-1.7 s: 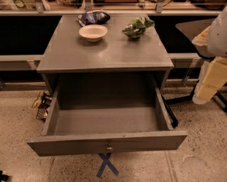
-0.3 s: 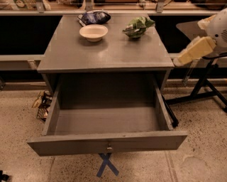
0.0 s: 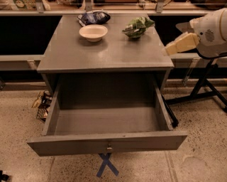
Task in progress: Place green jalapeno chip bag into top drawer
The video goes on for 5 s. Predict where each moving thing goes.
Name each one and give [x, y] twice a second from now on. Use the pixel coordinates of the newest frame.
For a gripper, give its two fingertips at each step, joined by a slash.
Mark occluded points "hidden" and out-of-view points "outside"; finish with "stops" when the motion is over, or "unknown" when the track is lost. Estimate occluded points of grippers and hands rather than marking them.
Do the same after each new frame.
green jalapeno chip bag: [138, 27] [138, 27] [138, 27] [138, 27] [138, 27] [138, 27] [137, 27] [137, 27] [141, 28] [142, 29] [139, 34]
robot gripper with yellow fingers: [164, 52]/[178, 26] [156, 44]/[177, 26] [149, 41]/[175, 26] [140, 34]/[165, 20] [134, 31]/[157, 19] [129, 32]/[150, 20] [129, 30]/[142, 23] [133, 27]/[138, 24] [139, 26]/[143, 24] [143, 26]/[146, 23] [143, 31]/[146, 27]

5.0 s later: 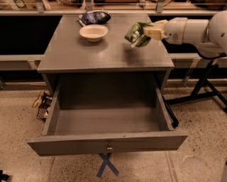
green jalapeno chip bag: [139, 34] [137, 38] [135, 42] [128, 52] [118, 67] [115, 81] [117, 97] [119, 106] [117, 105] [115, 106] [117, 112]
robot gripper with yellow fingers: [143, 31]/[146, 27] [141, 34]/[144, 30] [139, 37]/[142, 33] [133, 47]/[136, 43] [122, 68]/[125, 62] [118, 84]/[120, 78] [119, 95]/[121, 90] [119, 102]/[122, 97] [116, 101]/[119, 96] [114, 99]/[117, 93] [116, 94]/[120, 88]

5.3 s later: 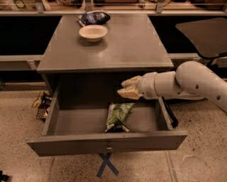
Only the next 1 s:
robot gripper with yellow fingers: [118, 92]/[122, 84] [134, 80]/[135, 77] [150, 66]/[151, 64]

